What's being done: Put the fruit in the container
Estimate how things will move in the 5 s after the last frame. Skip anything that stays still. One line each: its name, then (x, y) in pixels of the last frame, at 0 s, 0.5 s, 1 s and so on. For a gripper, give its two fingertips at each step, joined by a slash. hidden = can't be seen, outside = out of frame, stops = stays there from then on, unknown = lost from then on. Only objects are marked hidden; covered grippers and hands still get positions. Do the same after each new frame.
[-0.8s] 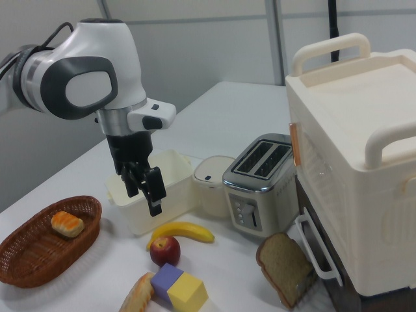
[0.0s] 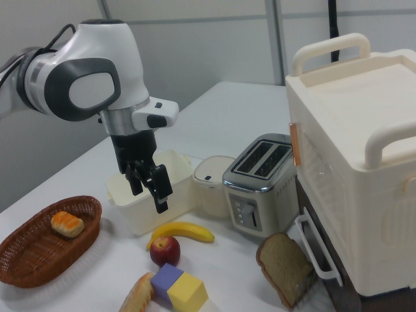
red apple: (165, 252) (165, 252) (165, 252) (165, 252) (165, 252) (165, 252) (165, 252) (165, 252) (165, 251) (164, 246) (152, 217)
gripper: (163, 210)/(140, 194) (167, 210)/(141, 196) (191, 200)/(167, 184) (195, 207)/(172, 192) (194, 210)/(170, 196) (192, 224)/(165, 213) (185, 226)/(159, 218) (174, 237)/(147, 231) (179, 250)/(152, 245) (176, 249)/(154, 245) (176, 206)/(155, 202)

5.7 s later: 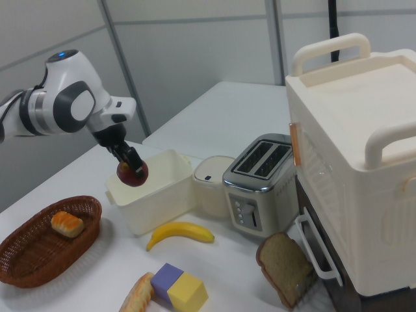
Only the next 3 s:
red apple: (133, 172) (129, 193) (136, 195) (143, 196) (150, 195) (155, 193) (160, 190)
cream plastic container: (153, 192) (152, 191) (146, 194) (140, 196) stops
gripper: (141, 176)/(127, 166) (136, 197)/(124, 187) (131, 200)/(121, 190) (123, 209)/(113, 197) (130, 201)/(121, 188) (148, 178)/(137, 167) (163, 196)/(142, 188)

